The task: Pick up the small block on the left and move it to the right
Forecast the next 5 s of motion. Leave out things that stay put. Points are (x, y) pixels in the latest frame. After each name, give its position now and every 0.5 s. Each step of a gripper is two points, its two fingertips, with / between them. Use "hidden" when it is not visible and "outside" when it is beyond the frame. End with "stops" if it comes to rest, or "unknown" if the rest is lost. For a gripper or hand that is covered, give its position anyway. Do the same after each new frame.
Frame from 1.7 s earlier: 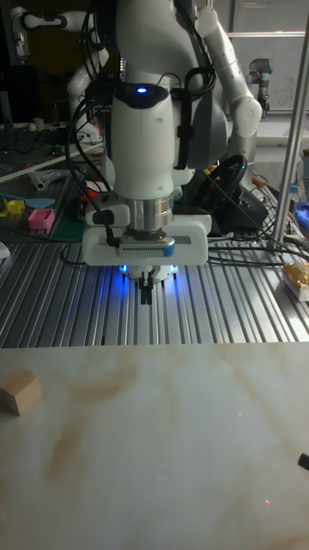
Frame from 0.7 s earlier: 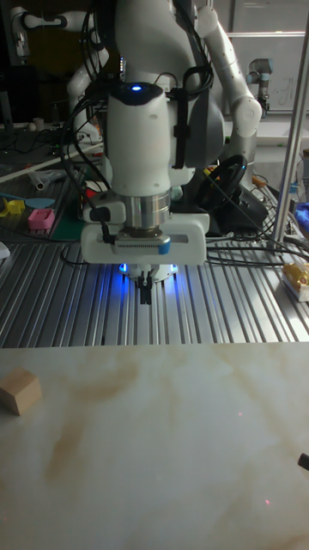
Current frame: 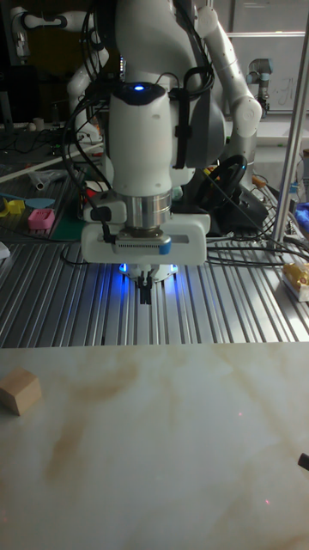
robot gripper: (143, 303)/(149, 303) (135, 303)/(141, 303) (128, 303)/(133, 303) (117, 305)/(122, 305) (106, 306)/(112, 306) (105, 306)/(111, 306) stops

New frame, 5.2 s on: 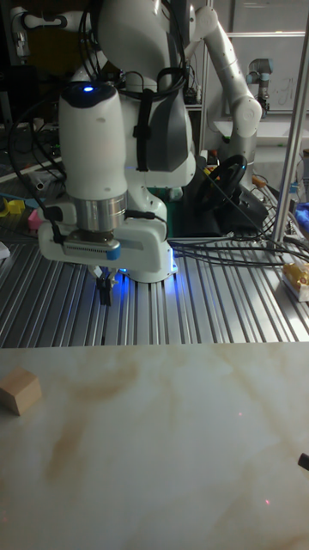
robot gripper: (103, 304)/(109, 305) (103, 304)/(109, 305) (103, 304)/(109, 305) (103, 304)/(109, 305) (102, 305)/(108, 306) (101, 307)/(107, 308) (99, 309)/(105, 310) (91, 313)/(96, 314) (82, 317)/(87, 317) (72, 320)/(78, 321) (50, 326)/(55, 326)

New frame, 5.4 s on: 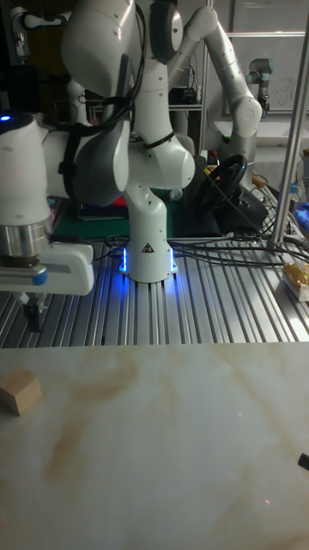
robot gripper: (32, 331)/(38, 331) (12, 336)/(17, 337) (0, 339)/(5, 340) outside outside outside outside outside outside outside outside

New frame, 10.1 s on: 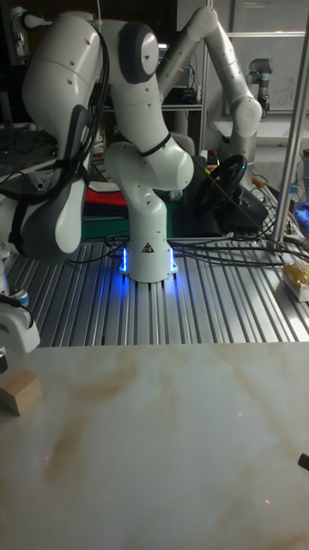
robot gripper: (1, 369)/(4, 371) (1, 369)/(4, 371) (2, 368)/(5, 370) (4, 368)/(7, 370) (5, 368)/(8, 370) (6, 369)/(10, 371) (9, 370)/(13, 373) (12, 372)/(15, 375) (13, 372)/(16, 375) (12, 372)/(18, 375) (7, 370)/(21, 378)

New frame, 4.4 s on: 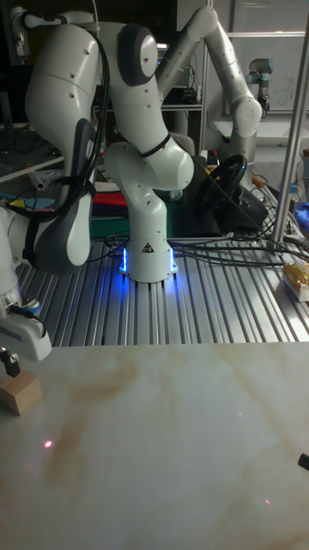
robot gripper: (13, 372)/(17, 375) (8, 370)/(20, 377) (5, 367)/(25, 380) (1, 365)/(30, 384) (1, 365)/(32, 386) (3, 368)/(34, 389) (4, 371)/(35, 392) (3, 373)/(34, 393) (2, 374)/(33, 395) (3, 376)/(34, 397) (3, 376)/(34, 398)

